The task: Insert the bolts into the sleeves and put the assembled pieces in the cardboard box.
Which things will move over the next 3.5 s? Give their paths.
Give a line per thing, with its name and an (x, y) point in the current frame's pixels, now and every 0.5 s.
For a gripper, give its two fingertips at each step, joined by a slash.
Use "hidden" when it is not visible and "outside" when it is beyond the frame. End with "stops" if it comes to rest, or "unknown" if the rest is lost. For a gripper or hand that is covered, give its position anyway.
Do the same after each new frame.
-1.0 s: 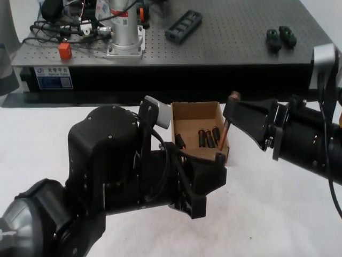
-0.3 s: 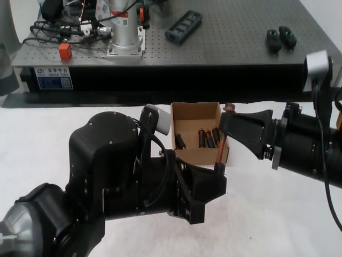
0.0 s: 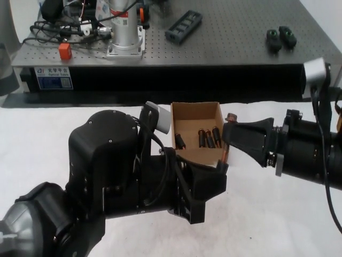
copper bolt: (226, 143) (227, 150) (206, 143) (199, 129) (196, 137) stops
black sleeve: (219, 172) (219, 171) (206, 141) (199, 127) (196, 135) stops
left gripper: (223, 181)/(221, 175) (223, 180)/(221, 173) (209, 146)/(207, 140) (198, 132)/(212, 124) (193, 129)/(214, 121) (171, 136)/(167, 123) (113, 206)/(99, 174) (63, 245)/(57, 223)
right gripper: (224, 135)/(227, 128) (225, 146)/(227, 139) (260, 130)/(263, 132) (268, 137)/(274, 145) (271, 136)/(277, 145) (286, 156)/(289, 161) (304, 194)/(307, 197) (312, 219)/(315, 219)

